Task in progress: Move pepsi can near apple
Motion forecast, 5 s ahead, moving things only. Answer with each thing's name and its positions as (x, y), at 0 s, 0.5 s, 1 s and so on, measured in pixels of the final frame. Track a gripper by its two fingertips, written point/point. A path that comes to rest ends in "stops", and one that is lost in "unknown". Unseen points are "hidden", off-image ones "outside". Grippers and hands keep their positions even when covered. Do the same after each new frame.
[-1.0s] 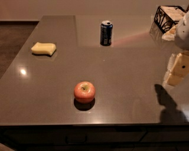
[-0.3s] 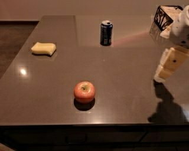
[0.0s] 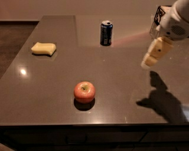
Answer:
robot gripper: (144, 67)/(156, 50) (128, 52)/(149, 34) (119, 42)/(141, 27) (113, 39)/(135, 25) (107, 35)/(129, 23) (103, 35)/(124, 23) (99, 35)/(119, 23) (98, 34)/(113, 24) (100, 32)/(104, 26) (100, 31)/(104, 25) (101, 34)/(105, 27)

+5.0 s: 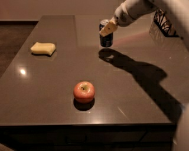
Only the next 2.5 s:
blue Pepsi can: (106, 33) (108, 44) (108, 56) (104, 68) (102, 75) (100, 78)
robot gripper: (101, 34)/(105, 27) (103, 46)/(107, 36) (105, 59)/(107, 46) (102, 72)/(103, 57) (100, 79)/(101, 63) (99, 83)/(100, 65)

